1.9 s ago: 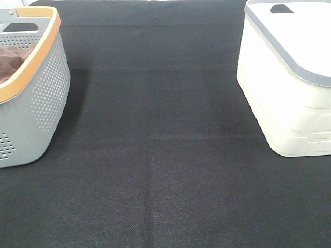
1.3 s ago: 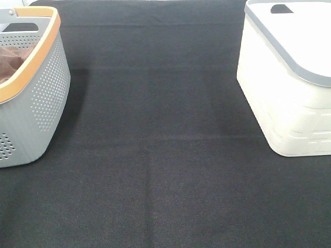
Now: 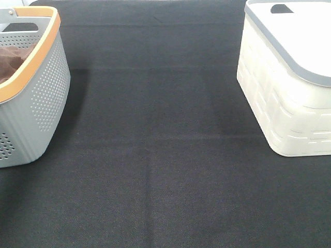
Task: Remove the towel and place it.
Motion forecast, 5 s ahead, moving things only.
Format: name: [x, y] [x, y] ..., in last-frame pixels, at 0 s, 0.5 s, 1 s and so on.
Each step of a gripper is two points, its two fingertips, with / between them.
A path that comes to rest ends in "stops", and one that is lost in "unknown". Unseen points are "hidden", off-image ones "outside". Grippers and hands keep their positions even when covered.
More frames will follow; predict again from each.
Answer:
brown towel: [11, 63] [11, 63] [11, 63] [11, 64] [11, 63] [8, 57] [12, 37] [24, 16] [123, 24] [200, 31] [174, 30]
left gripper: outside outside [0, 50]/[11, 47] [0, 57]/[13, 54] [2, 58]/[10, 56] outside outside outside outside outside outside
right gripper: outside outside outside outside outside outside outside outside outside [231, 47]/[250, 16] [140, 57]/[163, 42]

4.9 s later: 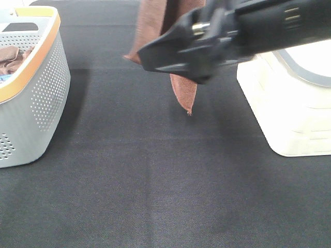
brown towel: [171, 28] [199, 40] [183, 36] [177, 35] [178, 36] [188, 39] [178, 39] [163, 38] [161, 36] [164, 40] [160, 40]
right gripper: [140, 58]/[163, 42] [145, 53]/[165, 38] [142, 66]/[160, 48] [129, 71]/[147, 52] [110, 70]/[129, 52] [118, 50]/[136, 34] [117, 44]/[135, 26] [113, 39]/[133, 21] [80, 52]/[99, 31] [58, 82]/[70, 56] [75, 79]/[89, 58]

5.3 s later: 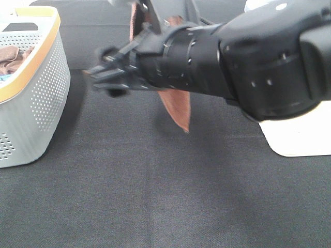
brown towel: [163, 41] [167, 44] [173, 44] [160, 45] [159, 46] [154, 45] [157, 49] [159, 49] [159, 50] [165, 52] [165, 54]
right gripper: [89, 75]/[106, 58] [135, 78]/[146, 62] [153, 75]/[161, 61] [127, 93]/[139, 76] [128, 107]/[141, 90] [145, 108]/[157, 93] [120, 121]/[133, 100] [108, 118]/[119, 98] [108, 103]/[118, 85] [114, 96]/[129, 78] [118, 94]/[138, 75]

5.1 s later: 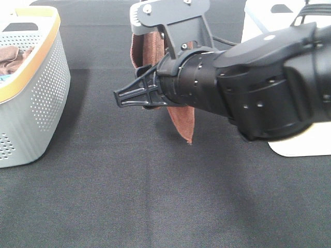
brown towel: [164, 54] [164, 54] [164, 57] [128, 80] [102, 100] [140, 82] [155, 34] [160, 23] [164, 42] [163, 65] [167, 83]
left gripper: outside outside outside outside outside outside outside outside [93, 27]/[97, 28] [91, 52]/[96, 53] [94, 93]/[99, 93]
right gripper: [118, 94]/[139, 75] [116, 100]/[137, 83] [120, 107]/[136, 93] [97, 145]/[99, 119] [91, 168]/[83, 136] [173, 106]/[178, 101] outside outside [228, 36]/[232, 36] [230, 62]/[235, 62] [228, 77]/[232, 77]

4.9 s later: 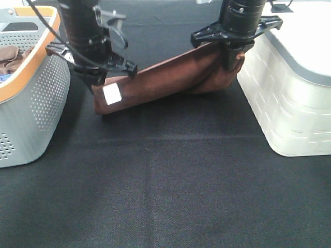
brown towel: [167, 81] [167, 99] [174, 111] [174, 117] [170, 126] [167, 136] [166, 146] [168, 151] stops
left gripper: [94, 91]/[99, 92] [96, 99]/[100, 100] [108, 102]/[113, 103] [101, 131]/[106, 132] [90, 143]/[107, 149] [79, 151]/[111, 162] [68, 136]/[113, 150] [63, 110]/[112, 124] outside outside outside
right gripper: [228, 70]/[232, 70] [229, 121]/[234, 121] [234, 146]/[238, 146] [236, 151]/[240, 151] [233, 154]/[248, 151] [228, 158]/[258, 151] [225, 153]/[265, 143] [247, 143]/[282, 134] [298, 139]/[313, 136] outside outside

